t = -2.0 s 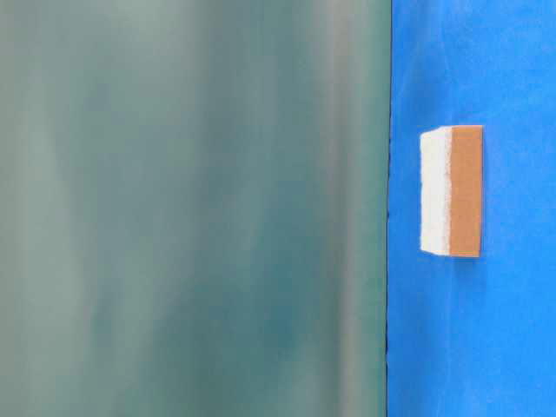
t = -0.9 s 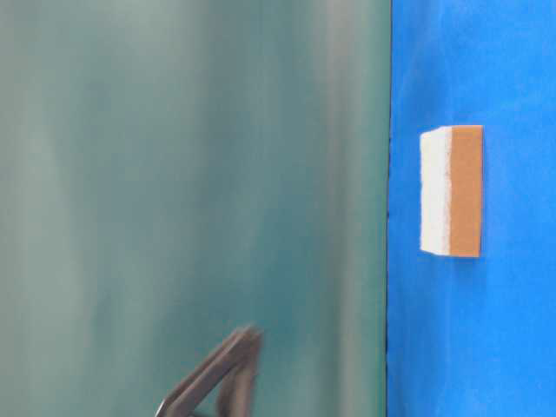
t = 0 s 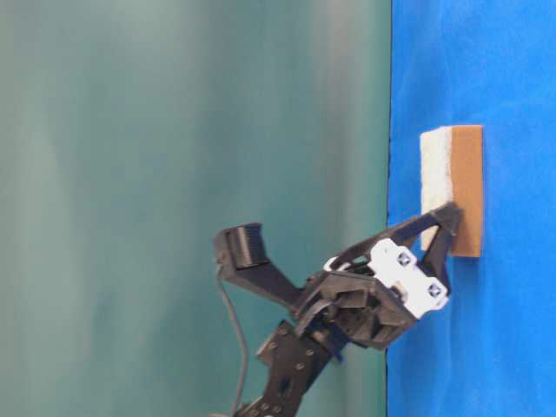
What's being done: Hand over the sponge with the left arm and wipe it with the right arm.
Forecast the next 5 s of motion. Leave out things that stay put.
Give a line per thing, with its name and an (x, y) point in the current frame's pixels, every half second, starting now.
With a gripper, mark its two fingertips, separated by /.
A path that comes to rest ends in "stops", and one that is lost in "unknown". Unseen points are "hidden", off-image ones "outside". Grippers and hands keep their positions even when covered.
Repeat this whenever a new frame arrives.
white and brown sponge: (452, 191) (452, 190) (441, 208) (406, 216) (371, 223) (357, 226) (357, 226) (356, 226) (369, 232) (367, 235) (367, 224)
left gripper: (459, 206)/(437, 213) (473, 200)/(457, 204) (458, 220)/(443, 223) (423, 232)/(408, 234) (388, 244)/(373, 246) (375, 249)/(361, 251) (375, 249)/(361, 251) (373, 249)/(359, 250) (378, 251)/(363, 253) (373, 254)/(358, 255) (328, 297)/(305, 293)
right gripper: outside outside outside outside outside (198, 26)/(193, 30) (264, 139)/(256, 147) (307, 177)/(297, 185) (384, 200)/(364, 204) (382, 205)/(371, 205) (382, 191)/(370, 190)

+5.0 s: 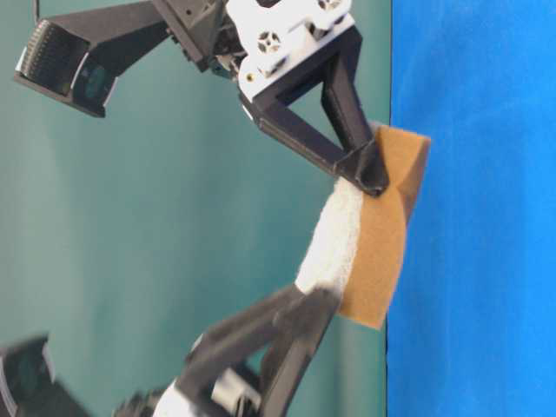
white and brown sponge: (366, 224) (380, 217) (501, 214) (533, 209) (509, 204) (490, 198) (485, 192) (481, 186) (496, 191) (551, 206) (537, 198)
left gripper: (334, 289)/(308, 288) (261, 386)/(261, 355) (261, 387)/(261, 355) stops
right gripper: (381, 192)/(369, 191) (394, 184)/(383, 183) (511, 179)/(508, 180) (544, 177)/(542, 177) (525, 177)/(518, 176) (508, 175)/(499, 174) (500, 170)/(491, 169) (492, 164)/(483, 163) (506, 162)/(499, 162) (554, 159)/(554, 159) (542, 159)/(540, 160)

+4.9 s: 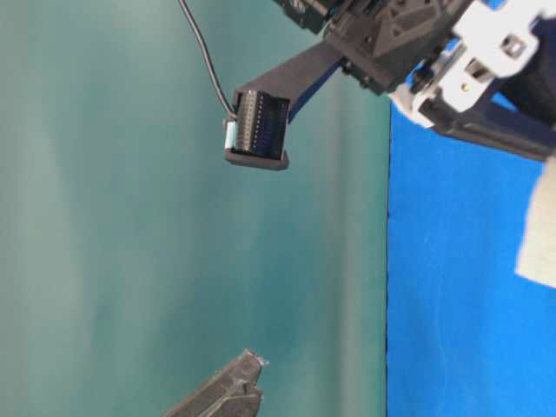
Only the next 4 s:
white and brown sponge: (553, 203) (489, 182) (496, 182) (503, 183) stops
left gripper: (261, 391)/(261, 356) (261, 391)/(261, 356) (261, 391)/(261, 356) (261, 391)/(261, 356) (261, 391)/(261, 356) (261, 391)/(261, 356) (246, 396)/(249, 360) outside outside
right gripper: (554, 160)/(554, 161) (502, 158)/(493, 157) (510, 159)/(500, 158) (519, 159)/(507, 158) (534, 155)/(486, 154) (408, 127)/(377, 132) (320, 105)/(302, 115) outside outside

